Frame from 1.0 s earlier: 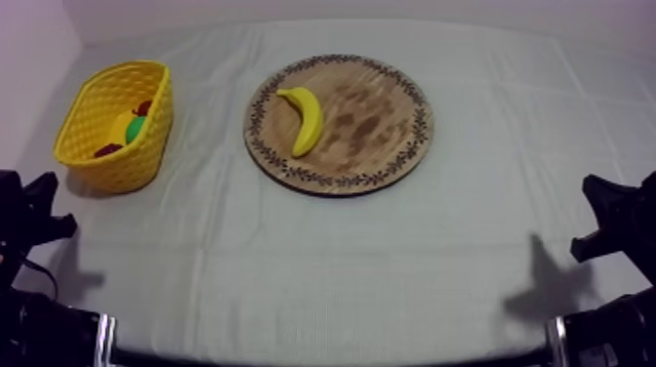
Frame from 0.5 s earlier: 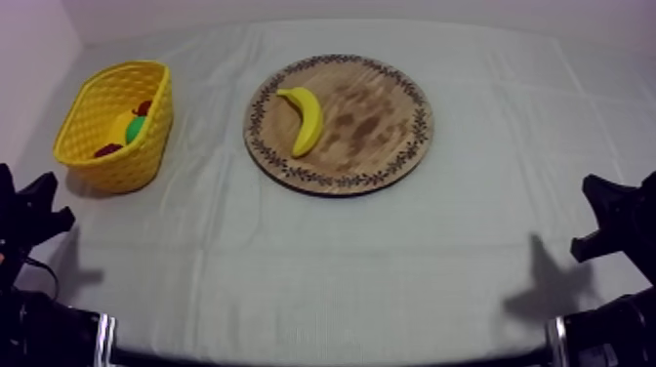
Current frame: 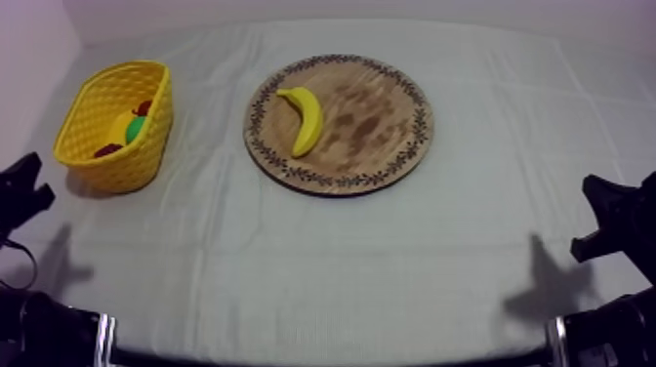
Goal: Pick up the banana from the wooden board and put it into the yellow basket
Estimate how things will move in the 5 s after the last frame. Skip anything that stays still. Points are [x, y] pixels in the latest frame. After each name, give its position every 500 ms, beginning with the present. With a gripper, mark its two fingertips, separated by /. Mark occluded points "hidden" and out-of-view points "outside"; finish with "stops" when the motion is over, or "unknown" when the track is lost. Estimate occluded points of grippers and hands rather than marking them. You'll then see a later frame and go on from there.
yellow banana: [309, 120] [309, 120] [309, 120] [309, 120] [309, 120] [309, 120] [309, 120] [309, 120] [309, 120] [303, 115] [298, 111]
robot's left gripper: [34, 159]/[34, 159] [8, 58]/[8, 58] outside outside outside [256, 29]/[298, 27] [245, 61]/[308, 63] [263, 99]/[321, 99] [281, 110]/[333, 105] [293, 110]/[327, 108] [292, 95]/[312, 94]

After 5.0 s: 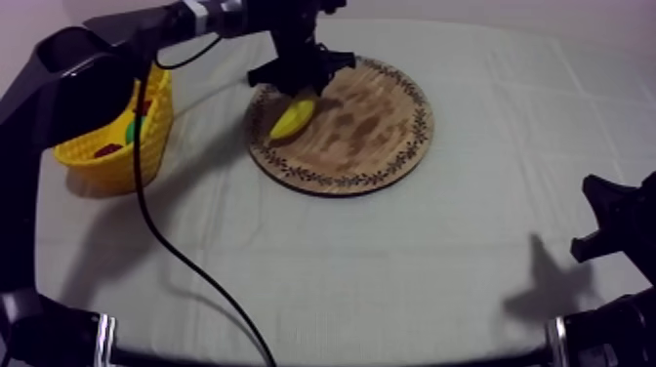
yellow banana: [298, 111] [208, 48] [119, 26] [83, 66] [83, 101] [93, 125] [110, 128] [119, 126] stops
robot's left gripper: [292, 95]/[312, 94] [231, 37]/[251, 35] outside [83, 54]/[101, 51] [89, 87]/[108, 84] [88, 98]/[109, 94] [78, 97]/[124, 87] [70, 55]/[83, 51] [16, 51]/[16, 51] [9, 133]/[10, 133] [47, 179]/[47, 179]

